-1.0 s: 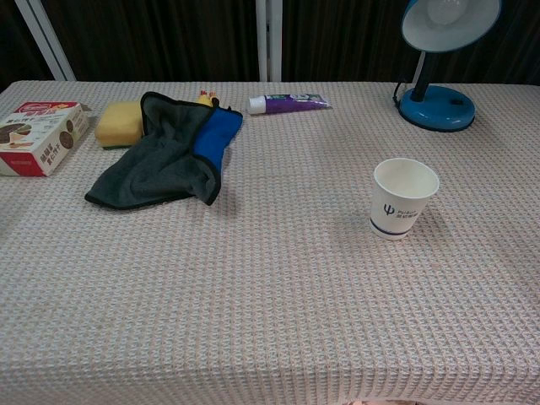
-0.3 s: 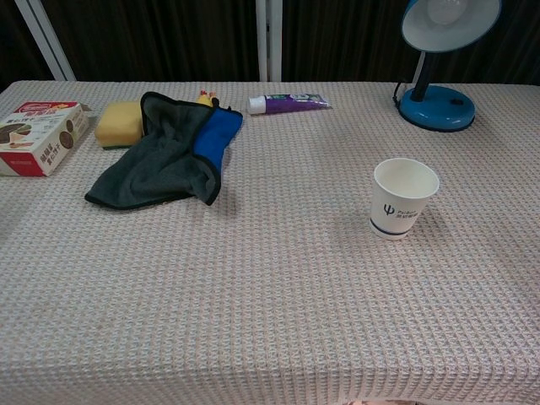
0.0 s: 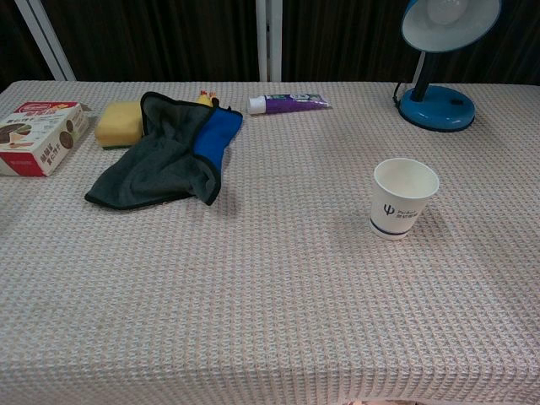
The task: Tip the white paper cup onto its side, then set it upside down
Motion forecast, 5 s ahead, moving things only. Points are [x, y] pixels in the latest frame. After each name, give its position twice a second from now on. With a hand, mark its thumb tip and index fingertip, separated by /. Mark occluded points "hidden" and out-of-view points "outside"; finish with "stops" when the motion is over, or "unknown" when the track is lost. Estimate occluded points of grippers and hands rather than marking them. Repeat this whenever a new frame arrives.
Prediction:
white paper cup: [403, 197] [403, 197] [403, 197] [404, 196] [414, 187] [453, 158] [472, 172] [456, 190] stops
robot hand with orange fingertips: outside [531, 211]/[488, 116] [438, 224]/[402, 141] [416, 220]/[385, 143] [423, 207]/[401, 155] [469, 178]/[433, 135] [501, 186]/[441, 144] [493, 201]/[417, 134] [489, 197]/[427, 105] [514, 196]/[485, 101] [513, 222]/[478, 133]

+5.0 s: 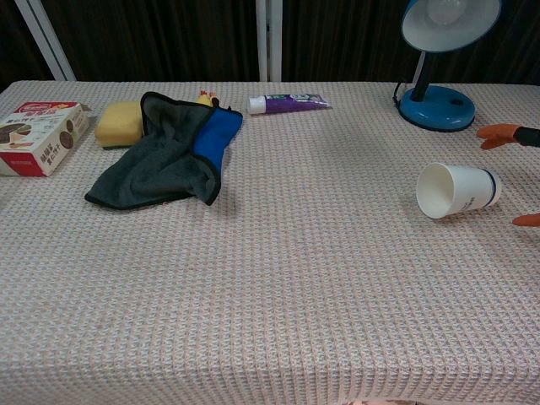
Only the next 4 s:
white paper cup: [456, 190] [456, 190] [453, 186] [462, 171] [487, 136] [468, 133] [442, 166] [437, 176] [434, 183]
robot hand with orange fingertips: [513, 222]/[478, 133] [488, 213]/[456, 137] [475, 205]/[451, 165] [483, 189]/[462, 152] [515, 143]/[478, 114] [498, 127]/[453, 109] [468, 159]/[423, 142] [471, 167]/[408, 140] [494, 163]/[390, 111]

